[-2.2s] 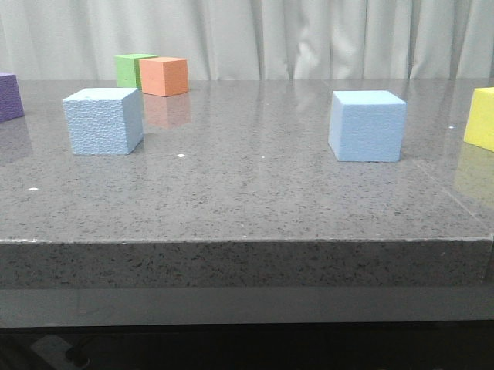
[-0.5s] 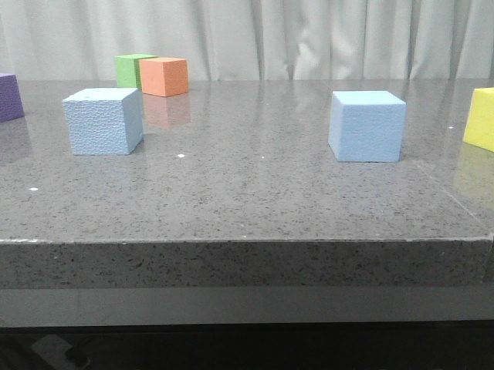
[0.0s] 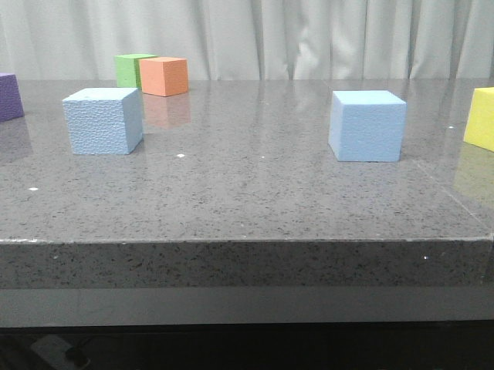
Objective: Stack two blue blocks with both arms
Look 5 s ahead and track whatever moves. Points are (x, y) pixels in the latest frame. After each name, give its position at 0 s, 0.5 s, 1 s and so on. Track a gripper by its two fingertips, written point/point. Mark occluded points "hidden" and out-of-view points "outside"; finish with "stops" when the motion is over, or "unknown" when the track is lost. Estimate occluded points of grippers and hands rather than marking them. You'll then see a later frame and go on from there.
smooth light blue block: (367, 126) (367, 126) (367, 126) (367, 126) (367, 126) (367, 126) (367, 126) (367, 126) (367, 126) (367, 126) (341, 124)
robot's right gripper: outside outside outside outside outside outside outside (334, 28)/(386, 30) (327, 64)/(385, 68) (330, 107)/(381, 111) (327, 85)/(373, 89)

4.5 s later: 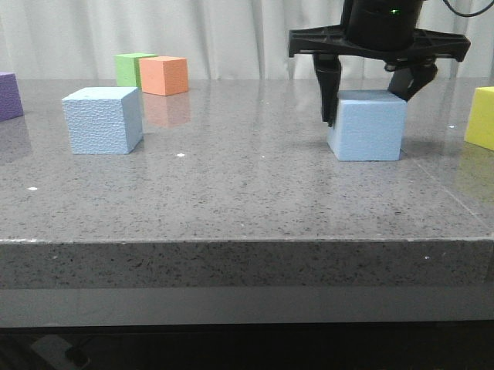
smooth light blue block: (367, 126) (339, 124) (311, 122) (289, 121) stops
robot's right gripper: (331, 107)/(380, 111) (324, 82)/(370, 87) (263, 94)/(309, 97) (256, 98)/(310, 102) (266, 19)/(327, 24) outside outside outside outside stops

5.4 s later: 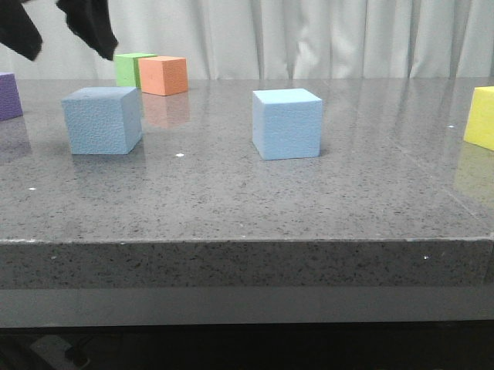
textured light blue block: (103, 121) (103, 121) (104, 115) (135, 76) (250, 3) (281, 30) (287, 55) (288, 66) stops
robot's left gripper: (43, 52)/(95, 53) (77, 102)/(125, 102) (91, 125)/(132, 124) (124, 73)/(158, 75) outside (287, 19)/(299, 36) (291, 48)/(303, 66) (290, 55)/(305, 77) (291, 36)/(310, 53) outside outside

